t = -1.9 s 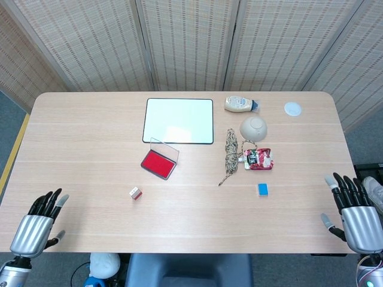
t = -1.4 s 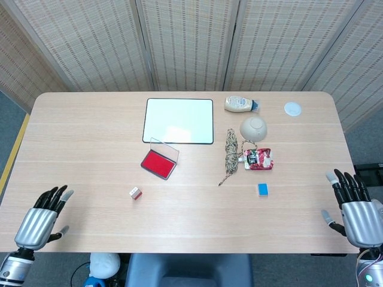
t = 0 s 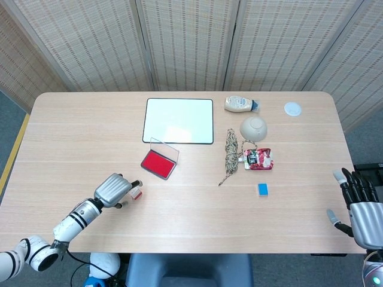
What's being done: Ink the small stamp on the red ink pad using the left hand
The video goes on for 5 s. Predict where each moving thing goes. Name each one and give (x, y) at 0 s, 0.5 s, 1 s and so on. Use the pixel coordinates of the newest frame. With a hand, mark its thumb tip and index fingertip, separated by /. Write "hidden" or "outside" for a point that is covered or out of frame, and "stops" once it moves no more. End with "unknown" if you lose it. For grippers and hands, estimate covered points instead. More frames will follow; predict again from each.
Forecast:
small white and red stamp: (136, 193) (136, 193) (136, 193) (136, 193) (136, 194) (136, 194) (136, 194) (138, 190) (144, 178) (152, 167) (155, 164)
left robot hand: (127, 203)/(141, 184) (129, 199)/(141, 185) (129, 198)/(140, 186) (127, 198)/(136, 187) (130, 198)/(139, 187) (131, 198)/(141, 187) (131, 198)/(140, 187) (133, 194)/(141, 183) (140, 183)/(146, 171) (148, 172)/(154, 160) (153, 169)/(159, 158)
right robot hand: (329, 210)/(335, 172) (330, 211)/(337, 172) (330, 211)/(338, 172) (330, 210)/(338, 172) (331, 211)/(339, 172) (332, 211)/(340, 172) (331, 210)/(340, 172) (331, 210)/(340, 172) (333, 210)/(342, 171) (335, 210)/(345, 171) (337, 211)/(347, 171)

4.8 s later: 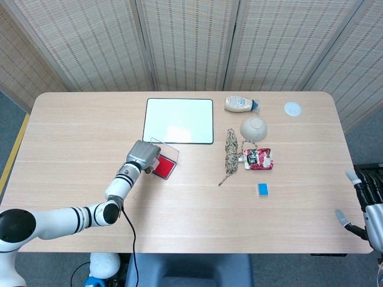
small white and red stamp: (154, 164) (157, 164) (159, 163) (159, 166) (157, 166) (147, 176) (148, 187) (146, 185) (146, 187) stops
left robot hand: (151, 169)/(157, 158) (154, 169)/(160, 158) (156, 169)/(162, 158) (156, 170)/(162, 160) (154, 172)/(160, 160) (144, 181)/(150, 169) (143, 191)/(150, 179) (142, 190)/(148, 177) (142, 191)/(148, 179) (141, 195)/(149, 180) (136, 197)/(147, 172)

